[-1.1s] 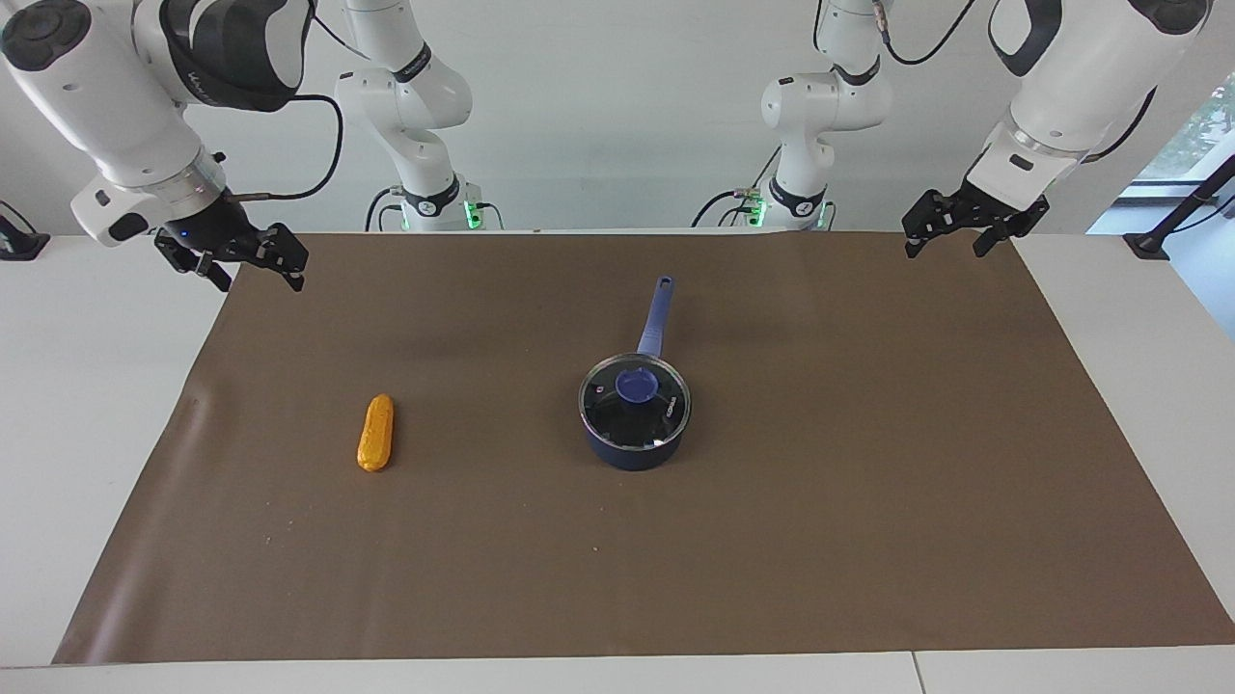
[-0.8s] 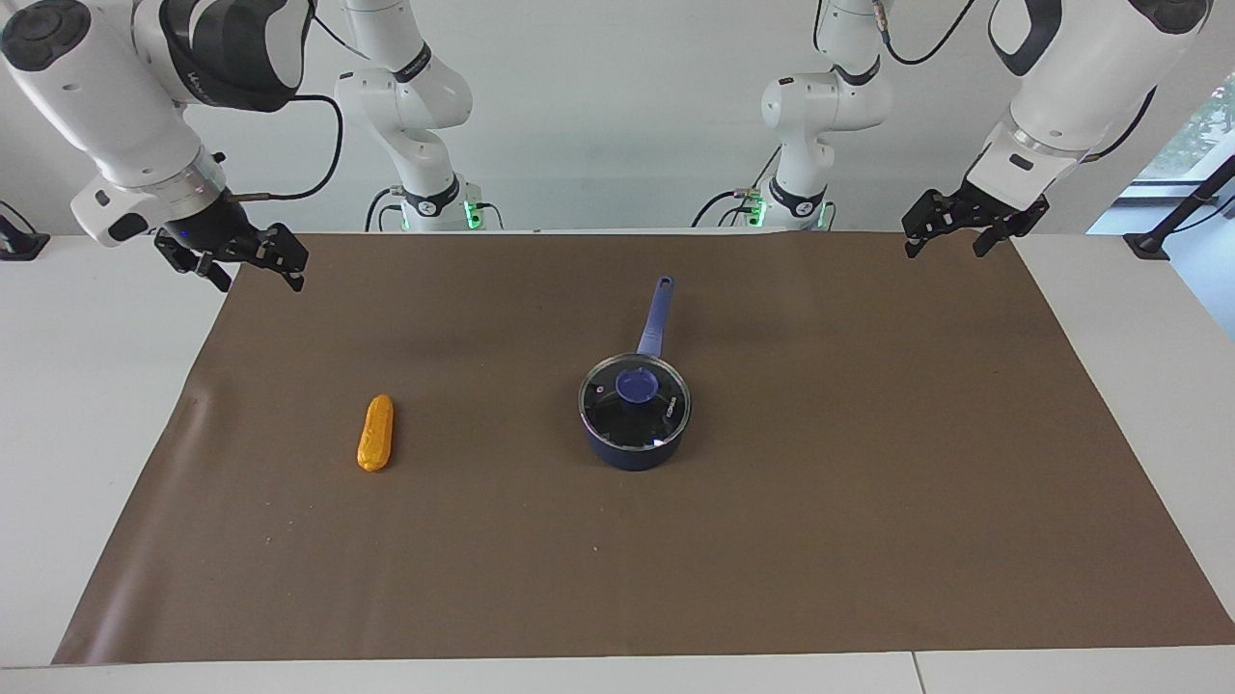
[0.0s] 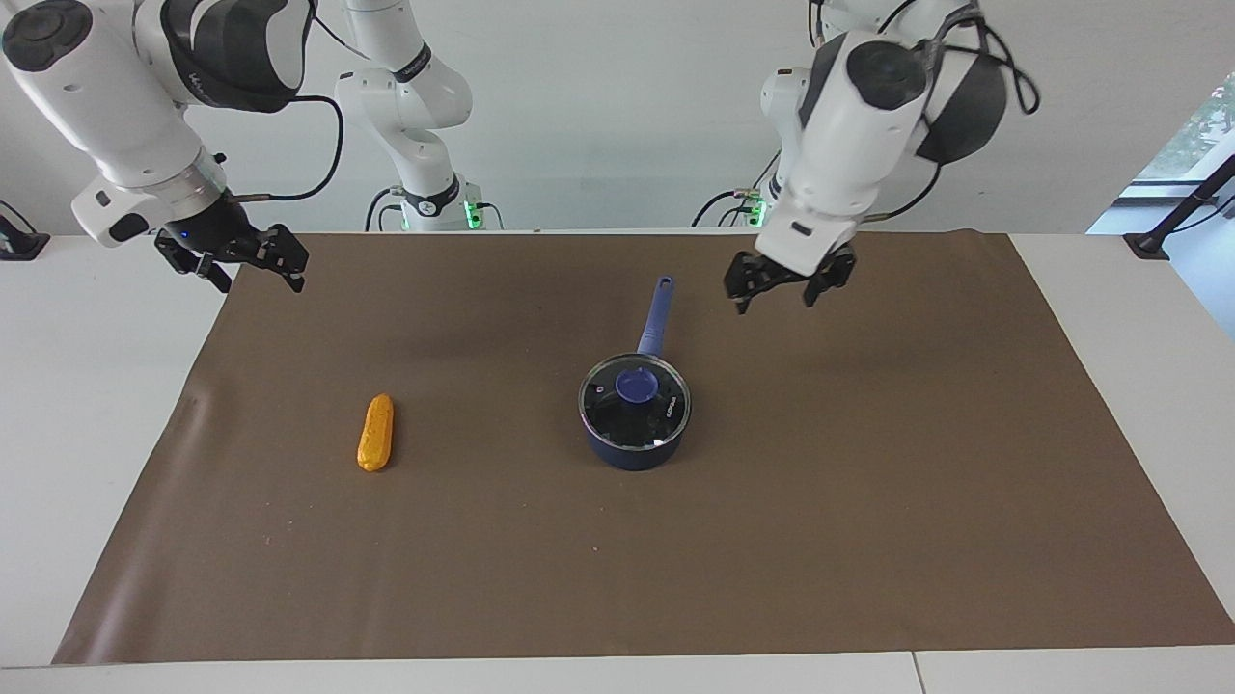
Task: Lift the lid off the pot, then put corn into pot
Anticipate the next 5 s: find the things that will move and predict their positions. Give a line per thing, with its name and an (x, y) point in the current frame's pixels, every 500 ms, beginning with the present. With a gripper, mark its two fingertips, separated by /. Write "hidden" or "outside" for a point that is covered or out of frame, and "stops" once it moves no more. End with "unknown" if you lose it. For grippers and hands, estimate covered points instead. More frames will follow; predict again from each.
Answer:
orange corn cob: (376, 432) (376, 432) (376, 432) (377, 433) (382, 437) (390, 433) (399, 433) (437, 425) (562, 402) (644, 393) (631, 413)
glass lid with blue knob: (635, 401) (635, 401) (635, 401) (635, 401) (635, 401) (635, 401) (644, 395) (722, 378) (888, 390) (947, 402) (934, 397)
robot's left gripper: (742, 310)/(804, 303) (612, 380)/(669, 371) (612, 392)/(668, 383) (610, 396)/(666, 386) (609, 396)/(659, 386) (615, 395)/(653, 387) (615, 391)/(654, 383) (699, 363)/(741, 353) (905, 381)/(947, 379) (941, 393)/(977, 394) (926, 390)/(960, 387)
robot's right gripper: (229, 289)/(297, 288) (309, 360)/(371, 358) (331, 401)/(387, 401) (352, 420)/(403, 421) (378, 433)/(402, 432) (378, 424)/(402, 422) (389, 425)/(412, 422) (416, 417)/(440, 414) (571, 391)/(596, 391) (636, 387)/(660, 387) (619, 407)/(642, 408)

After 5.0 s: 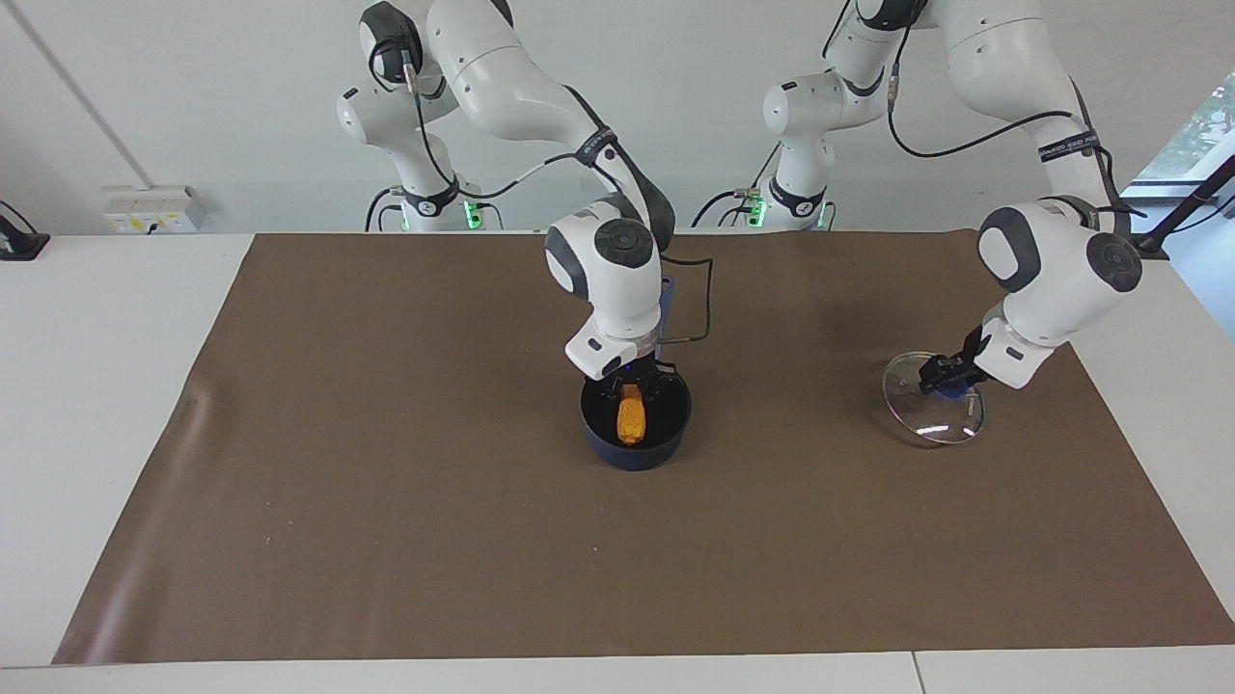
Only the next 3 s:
robot's left gripper: (926, 390)/(960, 387) (923, 393)/(956, 389) (918, 394)/(957, 389) (936, 381)/(988, 375) (936, 304)/(999, 299) (912, 280)/(974, 277) (914, 275)/(979, 272)
robot's right gripper: (619, 407)/(642, 408) (606, 398)/(652, 399) (498, 368)/(562, 374) (282, 274)/(354, 277) (258, 276)/(328, 279) (246, 288)/(317, 289) (243, 291)/(312, 292)

